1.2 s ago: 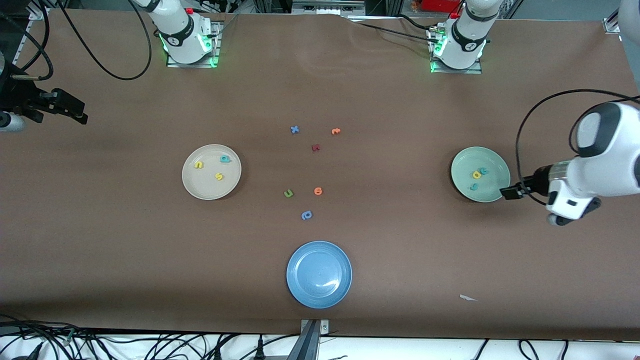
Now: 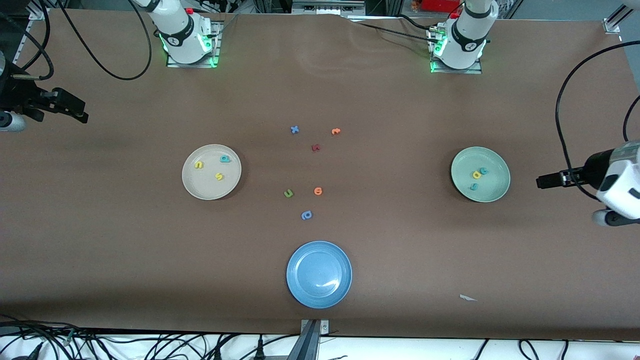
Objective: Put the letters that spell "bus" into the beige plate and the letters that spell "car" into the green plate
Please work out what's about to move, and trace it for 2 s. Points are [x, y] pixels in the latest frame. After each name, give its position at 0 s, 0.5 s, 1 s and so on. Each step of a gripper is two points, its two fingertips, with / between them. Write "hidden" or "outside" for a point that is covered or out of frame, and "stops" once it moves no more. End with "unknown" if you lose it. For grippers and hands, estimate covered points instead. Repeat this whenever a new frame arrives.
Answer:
robot's left gripper: [539, 182]/[574, 176] [549, 173]/[582, 167] [542, 169]/[577, 164] [540, 168]/[575, 164] [535, 168]/[571, 164]

